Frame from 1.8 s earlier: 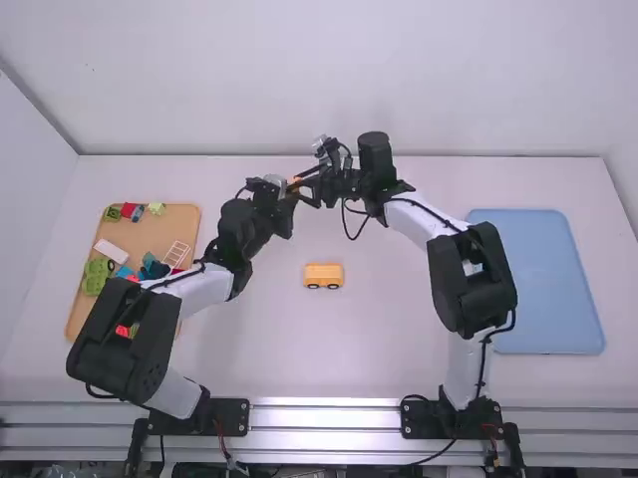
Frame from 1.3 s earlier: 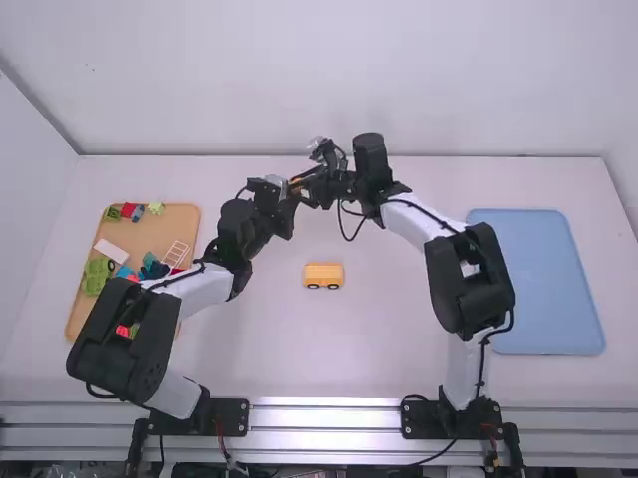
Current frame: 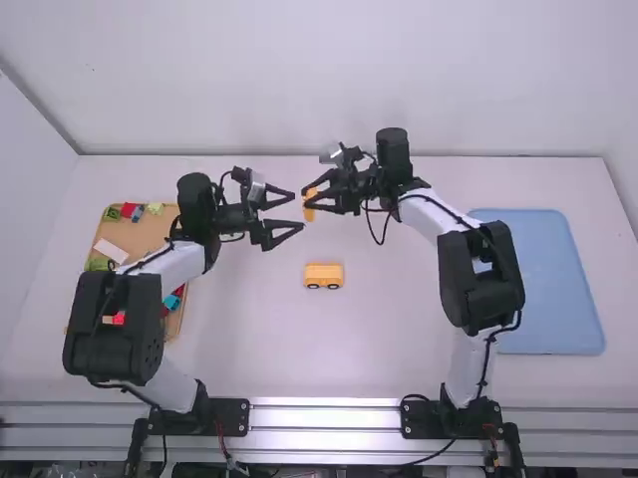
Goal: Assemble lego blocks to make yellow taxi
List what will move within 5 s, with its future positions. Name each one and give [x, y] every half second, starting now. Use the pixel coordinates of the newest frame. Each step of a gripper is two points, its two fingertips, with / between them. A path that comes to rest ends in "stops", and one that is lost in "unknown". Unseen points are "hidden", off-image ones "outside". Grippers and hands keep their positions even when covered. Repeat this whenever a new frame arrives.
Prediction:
yellow lego roof brick: [310, 204] [304, 206] [303, 205] [302, 204] [276, 209] [284, 240] [280, 276] stops
robot's left gripper: [294, 194]/[302, 224] [298, 199]/[305, 223] [305, 203]/[310, 223] [306, 209]/[308, 215] [276, 217]/[281, 220] [275, 242]/[278, 252] [275, 272]/[274, 282] [277, 272]/[276, 287] [275, 256]/[277, 284] [260, 255]/[268, 290] [272, 257]/[276, 290]
robot's right gripper: [307, 201]/[305, 193] [300, 204]/[298, 196] [299, 205]/[297, 196] [299, 206]/[297, 197] [318, 186]/[327, 164] [332, 190]/[358, 174] [342, 192]/[369, 170] stops

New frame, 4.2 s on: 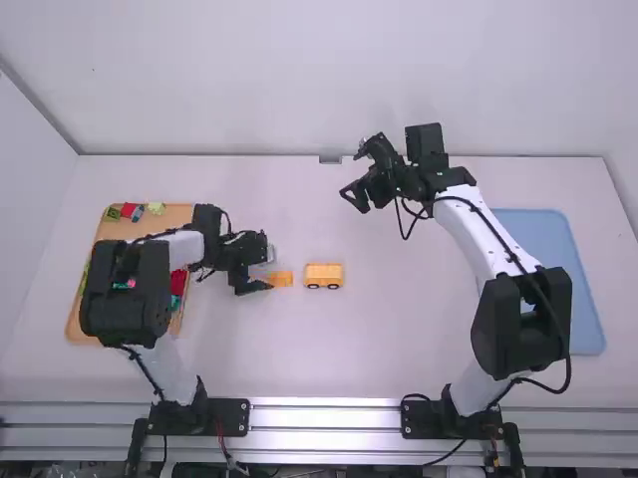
yellow lego roof brick: [280, 279] [280, 279] [280, 279] [280, 278] [278, 273] [273, 262] [286, 263] [299, 264] [305, 257] [313, 263] [316, 267]
robot's left gripper: [270, 251]/[272, 286] [266, 257]/[273, 292] [278, 265]/[279, 289] [280, 270]/[280, 284] [278, 273]/[278, 282] [273, 257]/[273, 268] [282, 253]/[282, 264] [299, 258]/[298, 270] [304, 252]/[304, 264] [313, 259]/[314, 271] [316, 262]/[316, 273]
robot's right gripper: [342, 192]/[370, 169] [343, 193]/[369, 168] [343, 195]/[369, 169] [343, 195]/[369, 169] [345, 194]/[371, 169] [352, 200]/[376, 171] [347, 249]/[362, 216] [336, 276]/[340, 241] [328, 288]/[329, 252] [324, 290]/[325, 256] [324, 286]/[325, 261]

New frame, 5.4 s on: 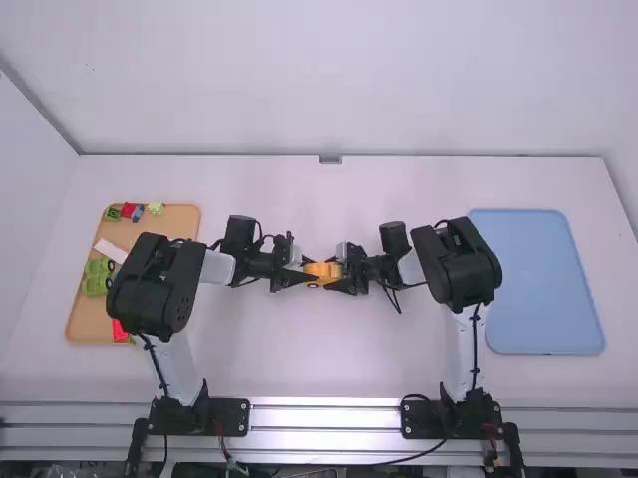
yellow lego roof brick: [317, 269] [318, 269] [319, 269] [321, 269] [322, 270] [324, 271] [325, 271] [324, 270] [340, 257] [382, 228] [431, 220]
yellow lego car body with wheels: [323, 275] [323, 276] [323, 276] [322, 277] [322, 278] [324, 278] [325, 277] [324, 276] [340, 264] [382, 235] [431, 227]
robot's left gripper: [317, 265]/[318, 276] [318, 264]/[319, 275] [323, 268]/[323, 278] [322, 265]/[322, 275] [322, 267]/[322, 278] [322, 269]/[322, 280] [325, 268]/[326, 279] [327, 266]/[328, 276] [318, 258]/[320, 275] [265, 204]/[282, 241] [222, 197]/[255, 219]
robot's right gripper: [325, 283]/[325, 263] [325, 284]/[325, 264] [325, 285]/[325, 265] [324, 286]/[324, 266] [324, 286]/[324, 266] [323, 287]/[323, 267] [326, 285]/[326, 265] [326, 284]/[327, 264] [324, 284]/[325, 264] [345, 267]/[351, 249] [466, 218]/[489, 211]

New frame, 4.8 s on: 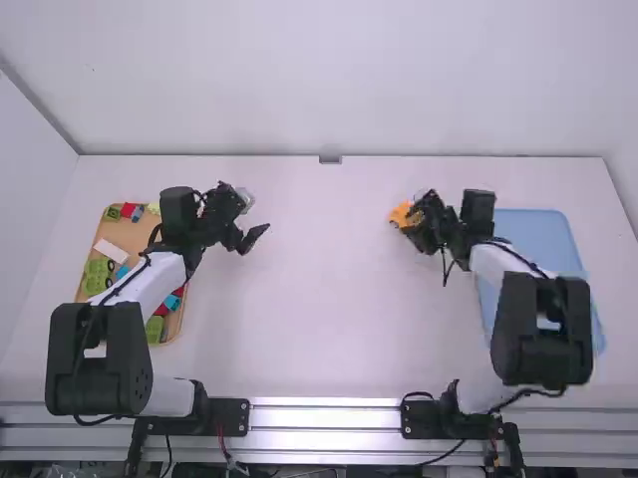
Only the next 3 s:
yellow lego roof brick: [407, 211] [468, 234] [529, 256] hidden [535, 266] stops
yellow lego car body with wheels: [407, 217] [467, 241] [526, 265] hidden [527, 267] stops
robot's left gripper: [241, 197]/[268, 225] [210, 201]/[247, 214] [195, 214]/[235, 214] [172, 193]/[218, 193] [176, 200]/[217, 202] [187, 239]/[212, 241] [202, 272]/[211, 272]
robot's right gripper: [402, 228]/[418, 214] [515, 242]/[540, 246] [508, 263]/[548, 276] [490, 227]/[540, 230] [453, 217]/[494, 216] [448, 241]/[473, 242] [448, 277]/[456, 277]

